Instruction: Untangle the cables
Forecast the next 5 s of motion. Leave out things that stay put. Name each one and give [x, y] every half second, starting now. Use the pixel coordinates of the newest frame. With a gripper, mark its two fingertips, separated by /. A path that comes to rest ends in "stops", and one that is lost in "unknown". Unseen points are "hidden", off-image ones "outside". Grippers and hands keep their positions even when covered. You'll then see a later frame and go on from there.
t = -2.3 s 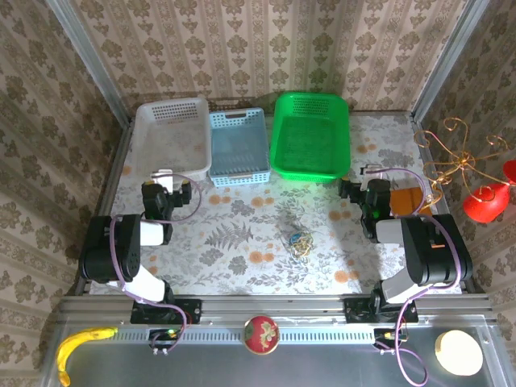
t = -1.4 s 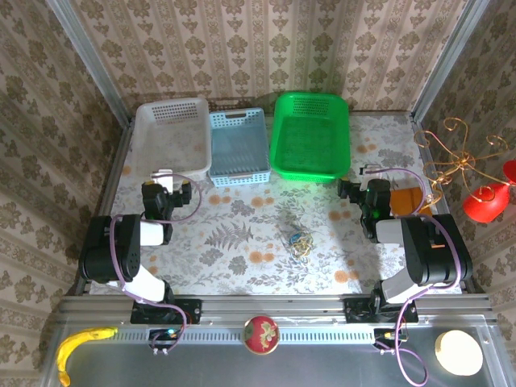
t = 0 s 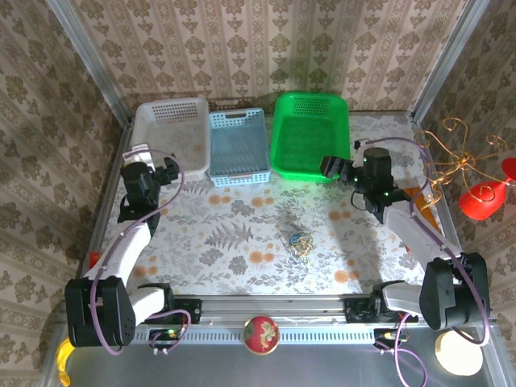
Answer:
yellow cable: [301, 244] [301, 244] [301, 244] [301, 244] [301, 244] [301, 245] [297, 240] [295, 239] [290, 236] [267, 220] [279, 226]
yellow cable: [302, 246] [302, 246] [302, 246] [302, 246] [302, 246] [302, 247] [299, 242] [298, 239] [293, 236] [269, 221] [282, 227]
white cable: [300, 243] [300, 243] [300, 243] [300, 243] [300, 243] [300, 244] [295, 239] [293, 238] [289, 235] [266, 219] [278, 225]
blue cable: [296, 239] [296, 239] [296, 239] [296, 239] [296, 239] [295, 240] [289, 240] [287, 240] [283, 238] [263, 225] [274, 229]
pale yellow cable: [302, 248] [302, 248] [302, 248] [302, 248] [302, 248] [302, 248] [299, 243] [298, 241] [293, 238] [269, 223] [282, 229]
robot's left gripper: [137, 162]/[167, 155] [160, 161]/[190, 158] [187, 168]/[215, 167] [202, 174]/[231, 174] [209, 180]/[237, 181] [221, 191]/[248, 193] [225, 194]/[252, 196] [223, 194]/[250, 196] [225, 198]/[252, 200] [226, 199]/[252, 200] [225, 202]/[251, 201]
robot's right gripper: [325, 161]/[350, 166] [301, 181]/[327, 181] [278, 194]/[302, 190] [290, 176]/[316, 175] [289, 206]/[312, 204] [297, 241]/[319, 241] [270, 210]/[286, 211] [298, 230]/[313, 230] [300, 239]/[308, 240] [273, 218]/[273, 218] [290, 226]/[290, 226]

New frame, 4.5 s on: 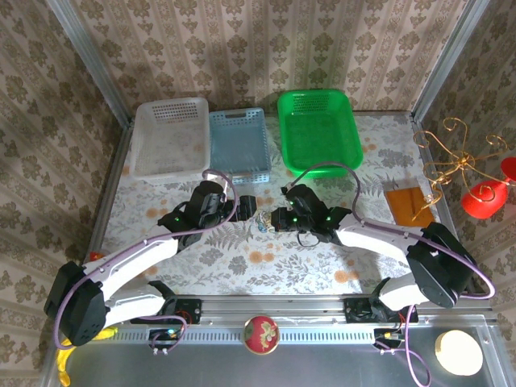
yellow cable: [267, 220] [279, 226] [284, 228] [285, 228] [280, 227] [287, 202] [291, 198] [289, 195] [285, 194] [282, 195] [280, 199]
yellow cable: [269, 221] [282, 227] [288, 229] [288, 229] [283, 227] [290, 203] [294, 200] [292, 198] [289, 197] [288, 199] [289, 206]
white cable: [266, 219] [278, 225] [283, 227] [284, 227] [279, 226] [286, 201] [290, 197] [288, 194] [286, 193] [285, 196] [287, 203]
blue cable: [263, 225] [274, 229] [278, 231] [278, 231] [273, 228] [279, 203] [283, 197] [281, 193] [280, 192] [280, 195] [281, 202]
pale yellow cable: [269, 223] [282, 229] [288, 231] [288, 231] [283, 230] [289, 206] [293, 203] [291, 201] [289, 200] [288, 202] [289, 209]
robot's left gripper: [226, 199]/[252, 200] [225, 202]/[251, 201] [227, 206]/[252, 203] [228, 208]/[253, 205] [231, 207]/[255, 203] [233, 213]/[248, 202] [237, 202]/[244, 192] [250, 194]/[254, 187] [255, 189]/[257, 183] [257, 187]/[258, 184] [256, 184]/[256, 184]
robot's right gripper: [273, 218]/[274, 218] [289, 226]/[290, 226] [296, 220]/[308, 223] [287, 220]/[306, 219] [284, 222]/[288, 222] [294, 201]/[295, 201] [300, 197]/[301, 197] [297, 192]/[298, 193] [295, 193]/[296, 193] [294, 193]/[295, 194] [295, 200]/[296, 200]

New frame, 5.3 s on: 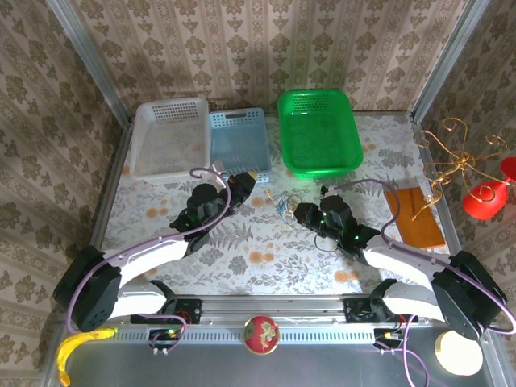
yellow cable: [278, 201] [255, 204] [262, 211] [268, 213] [274, 210] [272, 189] [270, 169] [241, 161] [189, 151] hidden hidden
yellow cable: [289, 210] [254, 214] [262, 221] [270, 224] [277, 226] [274, 228] stops
white cable: [288, 207] [257, 211] [266, 217] [272, 220] [278, 223] [279, 225] stops
blue cable: [282, 206] [260, 207] [269, 214] [271, 213] [276, 217] [279, 222] [282, 226] stops
pale yellow cable: [289, 213] [255, 216] [263, 223] [271, 225] [278, 227] [276, 229] stops
robot's left gripper: [255, 174]/[255, 174] [261, 171]/[261, 171] [263, 178]/[263, 177] [269, 178]/[269, 178] [273, 172]/[273, 172] [278, 144]/[278, 144] [271, 133]/[271, 132] [236, 127]/[236, 127] [169, 109]/[169, 109] [158, 132]/[165, 128] [148, 120]/[172, 109]
robot's right gripper: [296, 208]/[297, 209] [288, 224]/[299, 227] [283, 215]/[300, 215] [269, 207]/[286, 203] [264, 200]/[275, 198] [279, 216]/[287, 215] [277, 216]/[292, 216] [285, 209]/[303, 210] [288, 211]/[307, 211] [285, 214]/[304, 213] [286, 216]/[305, 216]

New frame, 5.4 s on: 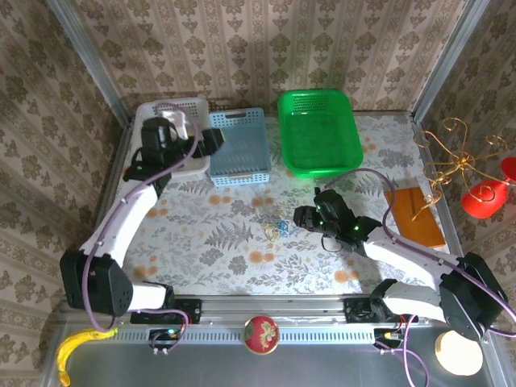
yellow cable: [271, 230] [271, 230] [271, 230] [271, 230] [271, 230] [272, 226] [273, 221] [277, 214] stops
blue cable: [283, 228] [283, 228] [283, 228] [283, 228] [283, 228] [283, 229] [284, 231] [279, 229] [275, 228] stops
pale yellow cable: [272, 231] [272, 231] [272, 231] [272, 231] [272, 231] [273, 230] [274, 228] [279, 223] [281, 222] stops
robot's left gripper: [195, 136]/[219, 132] [225, 201]/[247, 196] [224, 197]/[246, 190] [225, 197]/[247, 191] [226, 197]/[247, 190] [226, 195]/[248, 189] [232, 192]/[251, 191] [249, 193]/[262, 199] [269, 195]/[278, 203] [277, 193]/[284, 199] [283, 193]/[284, 193]
robot's right gripper: [297, 214]/[309, 216] [283, 214]/[296, 213] [275, 223]/[288, 220] [283, 207]/[295, 206] [277, 206]/[288, 204] [281, 203]/[282, 202] [280, 182]/[280, 182] [279, 179]/[279, 179] [277, 180]/[278, 180] stops

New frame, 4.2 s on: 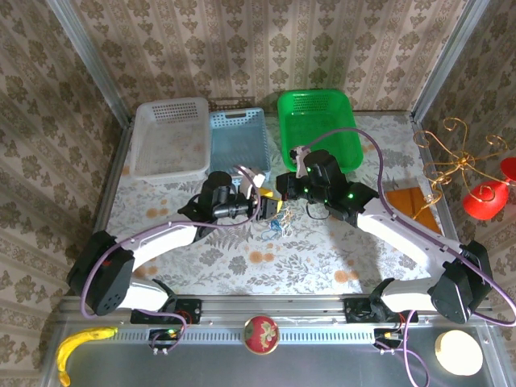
yellow cable: [281, 211] [281, 212] [281, 213] [280, 211] [279, 208] [279, 197] [274, 167] [228, 138] [186, 128] [176, 133] [175, 143]
white cable: [285, 223] [285, 223] [285, 223] [283, 221] [281, 219] [279, 210] [282, 209] [284, 214] stops
blue cable: [274, 227] [273, 226] [272, 224] [272, 221] [272, 217] [272, 210] [278, 207] stops
robot's left gripper: [273, 194]/[281, 202] [280, 191]/[285, 196] [283, 192]/[283, 192] [281, 187]/[281, 187] [281, 183]/[281, 183] [283, 177]/[283, 177] [278, 142]/[278, 142] [217, 111]/[218, 111] [179, 104]/[179, 104] [167, 111]/[172, 110] [155, 109]/[179, 104]
robot's right gripper: [277, 181]/[277, 181] [275, 182]/[276, 182] [277, 180]/[289, 180] [293, 206]/[309, 205] [279, 206]/[295, 201] [275, 195]/[285, 192] [283, 214]/[291, 213] [282, 208]/[298, 206] [287, 203]/[305, 201] [287, 207]/[313, 205] [288, 205]/[315, 203]

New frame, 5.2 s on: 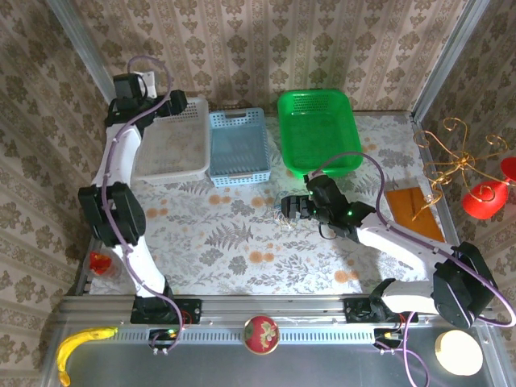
white cable: [284, 215] [284, 215] [284, 215] [284, 216] [285, 217] [280, 217] [283, 212] [281, 207] [275, 197] [275, 137] [282, 137]
blue cable: [281, 206] [281, 206] [281, 206] [283, 209] [285, 212] [286, 223] [288, 226] [282, 225] [278, 235] stops
pale yellow cable: [285, 221] [285, 221] [285, 221] [286, 223] [288, 224] [277, 231] [277, 226] [275, 222] [270, 230] stops
robot's left gripper: [157, 102]/[183, 98] [205, 135]/[230, 136] [222, 182]/[245, 181] [223, 179]/[245, 177] [224, 179]/[246, 177] [233, 190]/[252, 194] [252, 198]/[269, 210] [266, 202]/[283, 216] [279, 198]/[289, 207] [276, 210]/[282, 215] [272, 203]/[285, 214]
robot's right gripper: [287, 203]/[314, 201] [288, 211]/[302, 210] [284, 218]/[295, 217] [284, 221]/[289, 220] [281, 203]/[281, 203] [280, 190]/[280, 190] [278, 184]/[279, 184] [277, 182]/[278, 182] [272, 174]/[272, 174] [279, 132]/[280, 132] [299, 110]/[300, 110]

